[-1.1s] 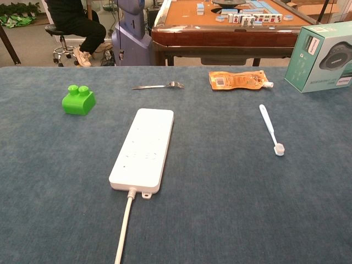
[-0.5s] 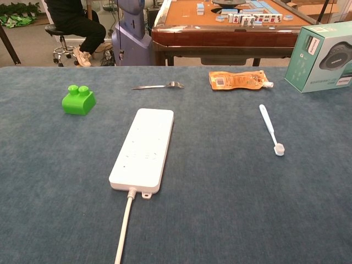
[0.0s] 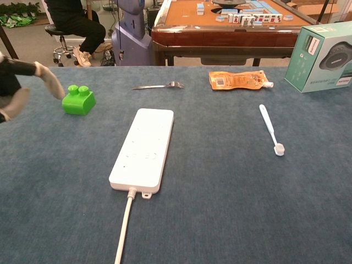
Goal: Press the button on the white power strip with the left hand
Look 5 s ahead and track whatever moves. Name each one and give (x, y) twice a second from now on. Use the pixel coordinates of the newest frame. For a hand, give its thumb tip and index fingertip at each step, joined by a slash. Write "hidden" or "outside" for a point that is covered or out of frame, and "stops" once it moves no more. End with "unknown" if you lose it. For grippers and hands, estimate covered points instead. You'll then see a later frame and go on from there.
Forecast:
left robot hand: (25, 90)/(62, 97) (84, 118)/(119, 128) (99, 138)/(132, 146) (104, 150)/(136, 157) (108, 157)/(138, 164) (109, 158)/(138, 167) (110, 160)/(138, 170) (104, 150)/(135, 159) (78, 108)/(117, 115) outside outside

